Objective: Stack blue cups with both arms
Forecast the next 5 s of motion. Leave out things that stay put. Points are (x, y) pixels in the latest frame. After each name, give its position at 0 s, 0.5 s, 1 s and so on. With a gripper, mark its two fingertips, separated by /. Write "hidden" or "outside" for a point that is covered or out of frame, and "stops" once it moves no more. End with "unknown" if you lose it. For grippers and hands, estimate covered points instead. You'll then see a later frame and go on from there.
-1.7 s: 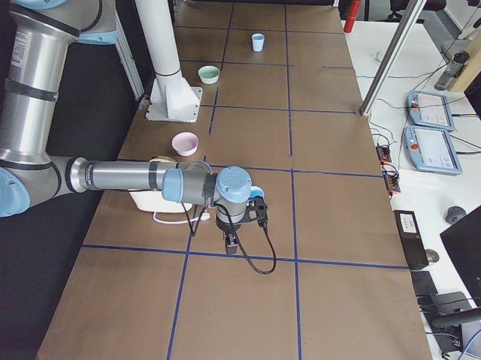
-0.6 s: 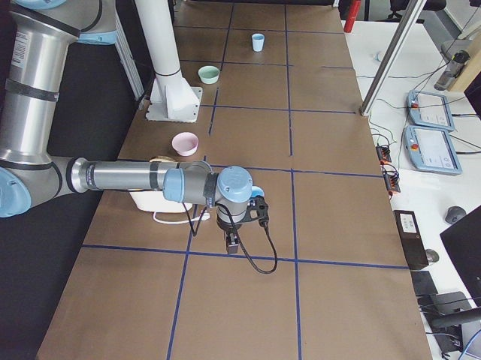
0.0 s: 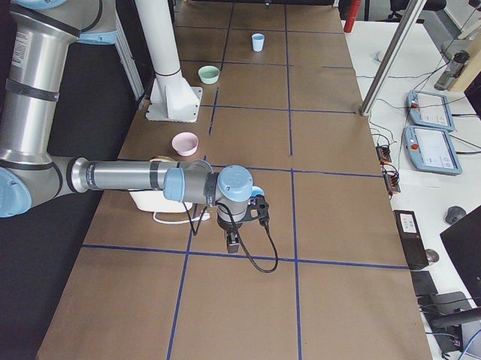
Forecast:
light blue cup: (258, 43) (258, 43) (258, 43) (260, 45) (264, 49) (268, 53) (263, 81) (263, 93) (262, 101) stops
robot's left gripper: (269, 7)/(267, 13) (264, 25)/(264, 30) (259, 34)/(259, 40) (256, 40)/(257, 44) (258, 45)/(258, 45) (266, 53)/(266, 53) (261, 81)/(262, 81) (260, 96)/(260, 96) (259, 97)/(260, 100) (261, 74)/(261, 83) (267, 41)/(263, 49)

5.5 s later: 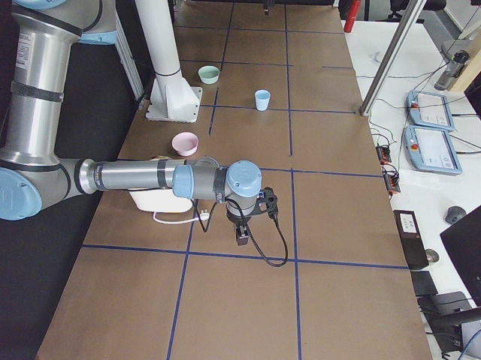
light blue cup: (254, 198) (254, 198) (254, 198) (254, 198) (254, 198) (254, 198) (257, 187) (262, 170) (264, 126) (265, 96) (263, 86)
robot's left gripper: (271, 7)/(266, 14) outside stops
robot's right gripper: (236, 213)/(241, 239) (246, 202)/(248, 226) (255, 192)/(257, 214) (258, 195)/(259, 217) (255, 199)/(256, 219) (252, 204)/(253, 220) (254, 203)/(254, 204) (265, 169)/(265, 170) (268, 124)/(268, 124) (260, 98)/(260, 99) (259, 89)/(259, 90)

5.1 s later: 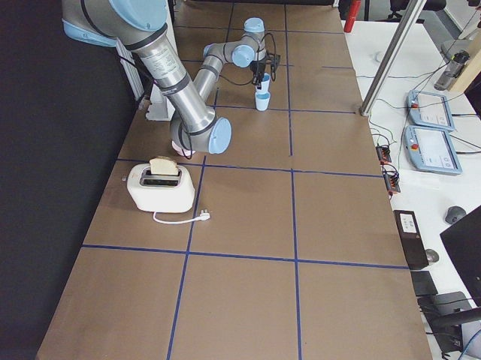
light blue cup: (262, 83) (262, 88) (262, 93) (262, 97) stops
robot's right gripper: (260, 90)/(259, 90) (259, 94)/(258, 96) (260, 89)/(256, 99) (267, 93)/(264, 106) (273, 133)/(275, 149) (252, 190)/(259, 212) (227, 219)/(231, 245) (223, 226)/(225, 251) stops

